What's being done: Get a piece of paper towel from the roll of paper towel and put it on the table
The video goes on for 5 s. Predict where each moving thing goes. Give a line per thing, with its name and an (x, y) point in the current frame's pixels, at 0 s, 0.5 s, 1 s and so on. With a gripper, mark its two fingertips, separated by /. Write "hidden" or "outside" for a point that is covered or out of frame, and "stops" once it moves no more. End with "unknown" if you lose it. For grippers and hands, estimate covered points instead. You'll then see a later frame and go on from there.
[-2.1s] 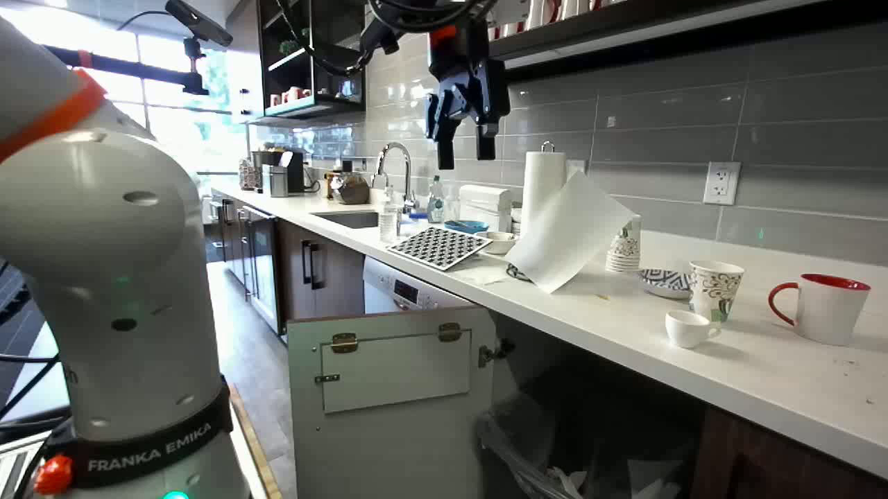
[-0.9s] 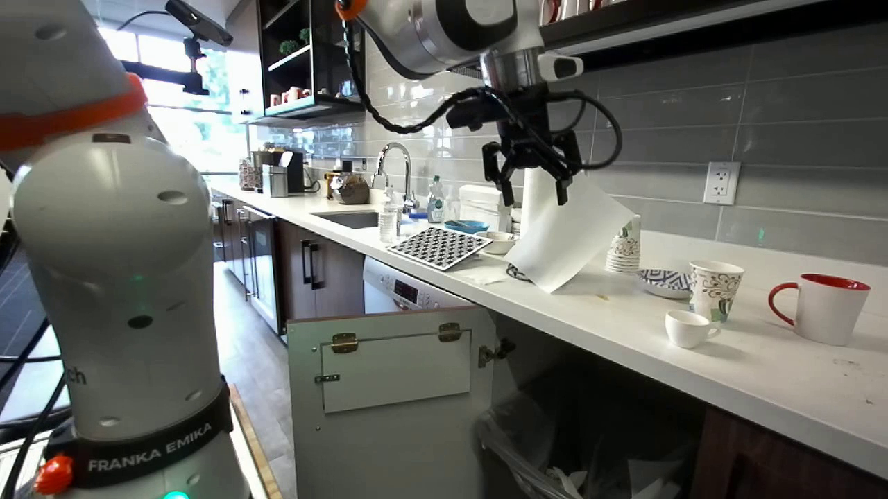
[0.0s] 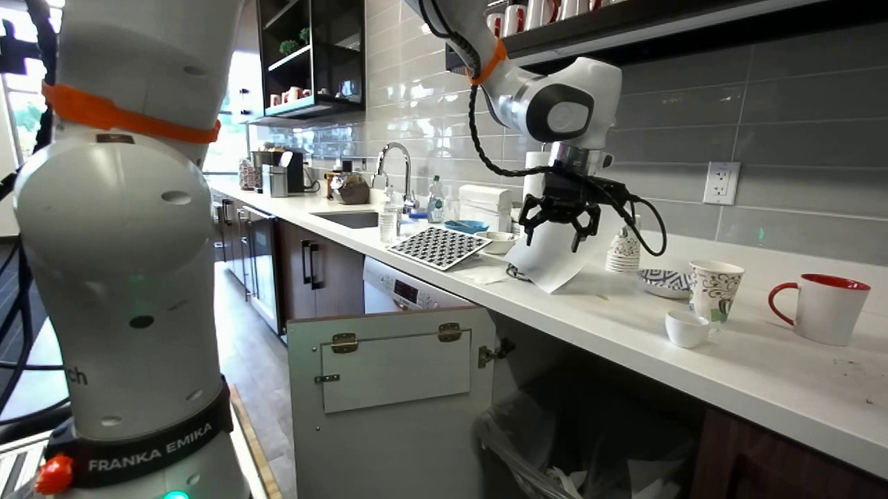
gripper: (571, 251)/(530, 245) (581, 259)/(543, 254) (586, 262)/(550, 257) (591, 268)/(556, 263) (598, 278)/(563, 272) (590, 282)/(558, 274) (573, 274)/(554, 270) (561, 271)/(560, 271) (560, 271)/(559, 271) (568, 267)/(567, 267) (576, 256)/(576, 256)

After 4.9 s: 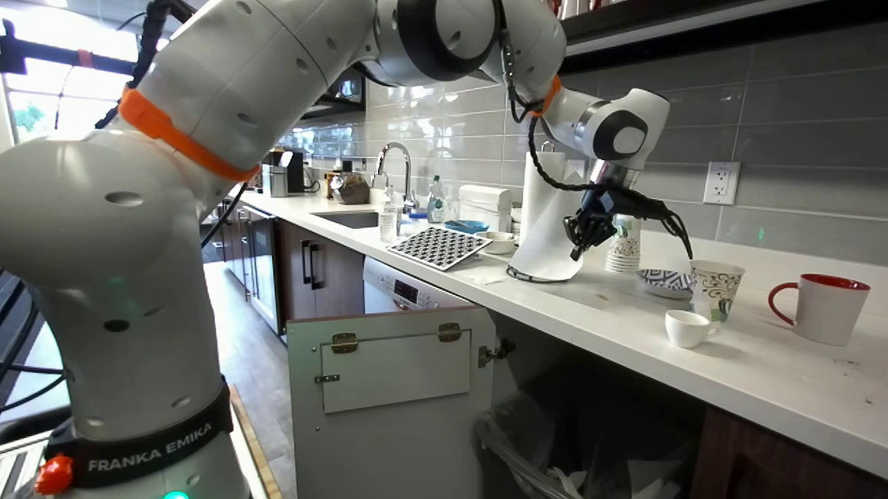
white paper towel sheet: (559, 230) (560, 220) (570, 212) (582, 204) (586, 193) (587, 180) (588, 167) (589, 154) (592, 142) (594, 130) (594, 117)
gripper: (575, 260)/(575, 260) (579, 245)/(579, 245) (592, 224)/(592, 224) (606, 196)/(606, 196) (607, 180)/(607, 180) (617, 163)/(617, 163) (624, 150)/(624, 150) (622, 139)/(622, 139) (623, 121)/(623, 121) (619, 106)/(619, 106) (620, 90)/(619, 90)

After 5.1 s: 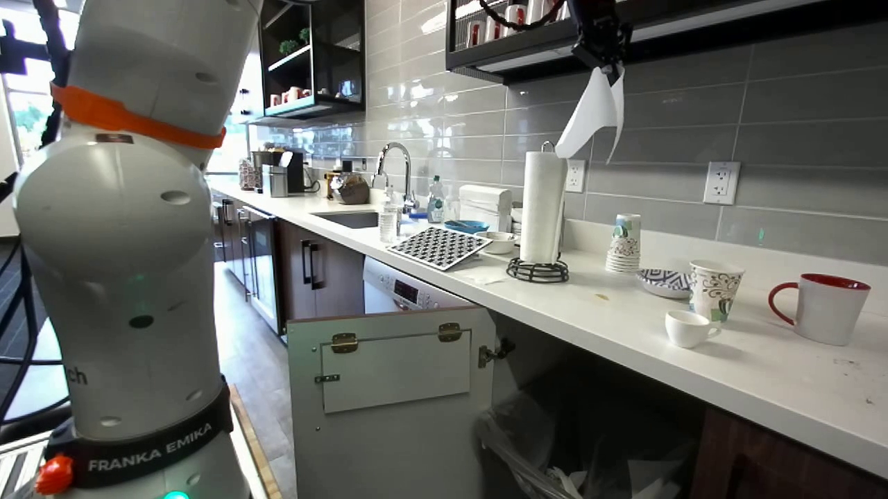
white paper towel sheet: (594, 114) (595, 100) (594, 87) (581, 81) (568, 74) (563, 94) (569, 123) (600, 162) (611, 197) (612, 232) (613, 266)
gripper: (620, 83)/(620, 83) (617, 66)/(617, 66) (613, 54)/(613, 54) (610, 38)/(610, 38) (595, 36)/(595, 37) (579, 50)/(579, 50) (602, 98)/(602, 98) (639, 133)/(639, 133) (638, 180)/(638, 180) (636, 221)/(635, 222) (644, 248)/(643, 248)

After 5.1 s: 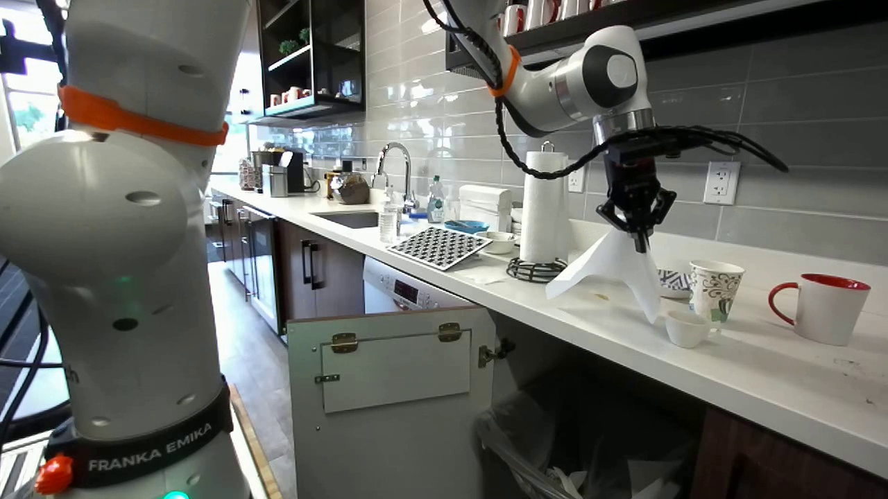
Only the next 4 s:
white paper towel sheet: (613, 270) (618, 284) (627, 288) (618, 292) (609, 295) (599, 301) stops
gripper: (644, 250)/(644, 251) (648, 267)/(647, 267) (653, 276)/(652, 276) (664, 271)/(650, 274) (670, 244)/(630, 254) (669, 217)/(618, 226) (625, 190)/(575, 190) (598, 173)/(550, 172) (592, 169)/(545, 168)

